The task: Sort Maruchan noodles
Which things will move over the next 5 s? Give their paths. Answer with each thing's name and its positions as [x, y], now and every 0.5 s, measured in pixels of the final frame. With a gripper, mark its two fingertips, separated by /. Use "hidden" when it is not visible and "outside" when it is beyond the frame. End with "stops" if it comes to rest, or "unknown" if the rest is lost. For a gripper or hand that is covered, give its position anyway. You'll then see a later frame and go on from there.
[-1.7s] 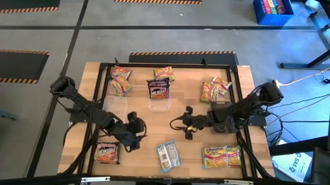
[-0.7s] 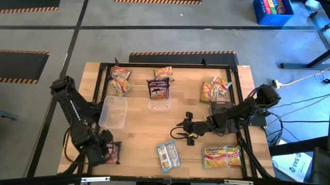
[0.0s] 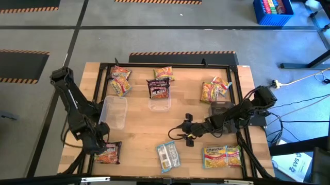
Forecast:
black and red noodle packet: [108, 153] [109, 154] [109, 156] [111, 158] [124, 147] [137, 138] [145, 135] [150, 132] [151, 129] [152, 126] [155, 122]
robot's left gripper: [99, 140]/[102, 146] [99, 141]/[102, 147] [101, 145]/[102, 149] [106, 147]/[107, 147] [120, 146]/[120, 146] [133, 137]/[133, 137] [142, 133]/[142, 133] [147, 128]/[147, 128] [148, 125]/[148, 125] [149, 122]/[149, 125] [151, 112]/[152, 121]
robot's right gripper: [177, 135]/[177, 128] [176, 134]/[177, 127] [176, 134]/[177, 127] [176, 133]/[177, 126] [176, 132]/[176, 126] [173, 133]/[174, 126] [169, 132]/[169, 123] [161, 135]/[160, 125] [158, 136]/[156, 126] [157, 132]/[157, 128] [160, 124]/[160, 121]

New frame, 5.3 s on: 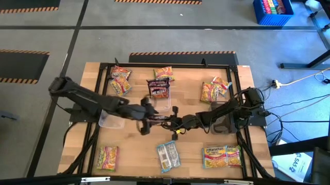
black and red noodle packet: [156, 120] [156, 120] [156, 119] [156, 113] [158, 100] [159, 95] [159, 97] [158, 95] stops
robot's left gripper: [159, 113]/[159, 122] [157, 116]/[157, 124] [156, 118]/[156, 123] [155, 114]/[156, 118] [157, 95]/[158, 99] [158, 95]/[158, 98] [160, 98]/[160, 101] [158, 94]/[159, 98] [158, 89]/[159, 95] [158, 86]/[159, 92] [153, 102]/[154, 109]
robot's right gripper: [160, 124]/[160, 121] [161, 124]/[161, 121] [161, 124]/[161, 121] [164, 124]/[164, 117] [179, 124]/[179, 116] [181, 125]/[183, 117] stops

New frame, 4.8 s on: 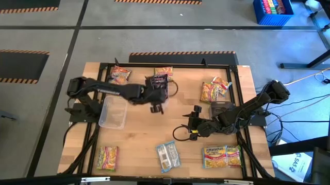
black and red noodle packet: [120, 74] [120, 74] [120, 74] [120, 74] [120, 74] [120, 74] [120, 74] [121, 74] [124, 75] [130, 80] [131, 82]
yellow and pink noodle packet: [121, 85] [121, 85] [121, 85] [121, 85] [121, 85] [121, 85] [121, 85] [121, 85] [122, 87] [124, 93] [124, 94]
robot's left gripper: [158, 92]/[160, 98] [144, 118]/[145, 125] [145, 132]/[145, 139] [150, 114]/[152, 121] [130, 83]/[134, 88] [118, 75]/[123, 78] [118, 69]/[123, 72] [114, 65]/[119, 68] [122, 68]/[126, 72] [133, 75]/[136, 79] [135, 76]/[138, 81]
robot's right gripper: [181, 125]/[183, 117] [180, 125]/[181, 118] [177, 127]/[178, 119] [176, 127]/[178, 120] [176, 127]/[178, 119] [177, 125]/[178, 118] [177, 126]/[178, 119] [175, 115]/[177, 108] [174, 113]/[176, 105] [175, 113]/[177, 106] [176, 114]/[178, 107]

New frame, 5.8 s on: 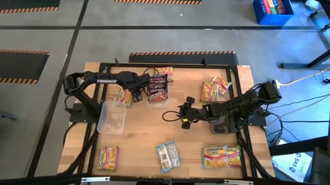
black and red noodle packet: [131, 85] [132, 86] [133, 87] [133, 88] [135, 95] [137, 102] [140, 112] [145, 125] [148, 132] [150, 132] [154, 131]
yellow and pink noodle packet: [124, 96] [121, 96] [118, 96] [115, 96] stops
robot's left gripper: [135, 87]/[137, 92] [130, 89]/[131, 94] [121, 87]/[122, 92] [130, 80]/[132, 85] [132, 88]/[134, 92] [135, 97]/[138, 102] [135, 109]/[137, 114] [147, 127]/[148, 133] [144, 135]/[144, 142] [144, 135]/[145, 141] [150, 134]/[150, 140]
robot's right gripper: [176, 114]/[178, 107] [176, 114]/[178, 107] [176, 114]/[178, 107] [176, 114]/[178, 107] [177, 115]/[178, 108] [177, 115]/[178, 108] [177, 115]/[178, 108] [176, 128]/[177, 121] [173, 128]/[174, 121] [163, 125]/[165, 118] [159, 124]/[161, 118]

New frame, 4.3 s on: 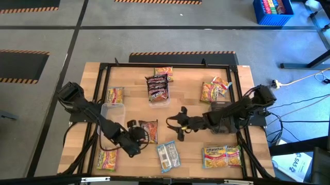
black and red noodle packet: [148, 132] [152, 131] [156, 131] [155, 132] [155, 133] [155, 133] [154, 133] [154, 133] [154, 133] [153, 133] [154, 136]
robot's left gripper: [143, 135]/[144, 141] [147, 133]/[148, 139] [151, 132]/[151, 138] [143, 129]/[144, 135] [145, 128]/[147, 134] [147, 124]/[149, 131] [146, 121]/[147, 128] [146, 121]/[148, 127] [147, 122]/[150, 128] [148, 125]/[150, 130] [148, 129]/[150, 134]
robot's right gripper: [167, 126]/[168, 119] [160, 126]/[161, 120] [160, 127]/[162, 121] [164, 135]/[165, 129] [163, 131]/[164, 124] [164, 134]/[165, 124] [164, 135]/[165, 124] [163, 132]/[165, 122] [162, 132]/[164, 122] stops

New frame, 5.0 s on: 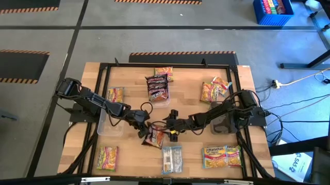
robot's left gripper: [148, 129]/[150, 134] [147, 133]/[149, 137] [143, 132]/[145, 138] [144, 132]/[145, 140] [147, 134]/[146, 143] [145, 134]/[149, 139] [145, 134]/[150, 138] [150, 134]/[154, 139] [152, 133]/[156, 138] [154, 133]/[157, 138] [156, 130]/[159, 134]

